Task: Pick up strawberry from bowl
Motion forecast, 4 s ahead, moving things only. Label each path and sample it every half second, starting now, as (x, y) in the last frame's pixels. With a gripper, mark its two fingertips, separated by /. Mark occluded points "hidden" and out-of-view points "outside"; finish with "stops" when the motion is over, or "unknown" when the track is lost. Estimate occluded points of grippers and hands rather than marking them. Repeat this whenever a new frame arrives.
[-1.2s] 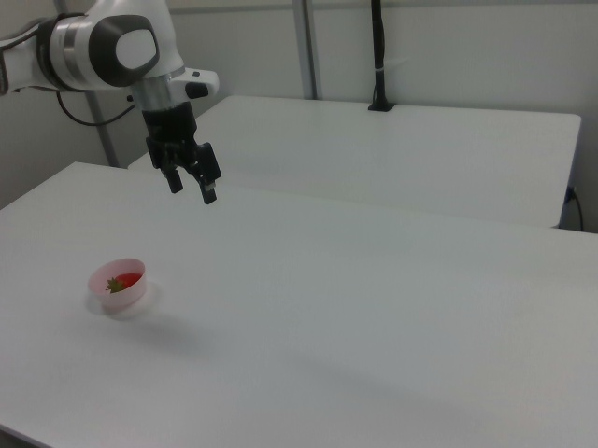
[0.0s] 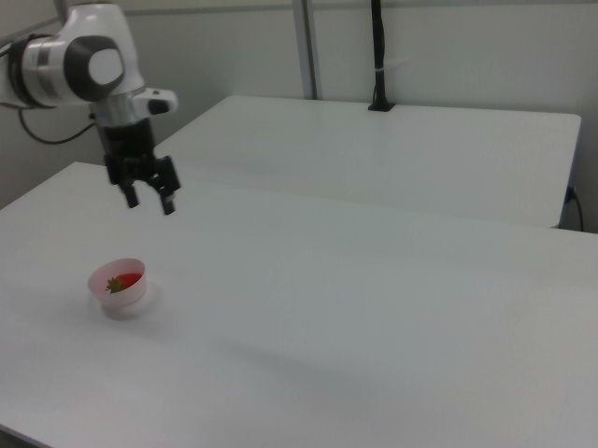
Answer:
red strawberry: (124, 283) (124, 283) (124, 283) (125, 282) (126, 278) (129, 253) (168, 260) (219, 280) (265, 297)
gripper: (171, 213)/(139, 207) (140, 242)/(114, 233) (125, 268)/(105, 257) (132, 287)/(115, 277) (138, 293)/(127, 286) (129, 261)/(115, 257) (225, 261)/(208, 260) (277, 295)/(258, 294) (283, 263)/(247, 263)

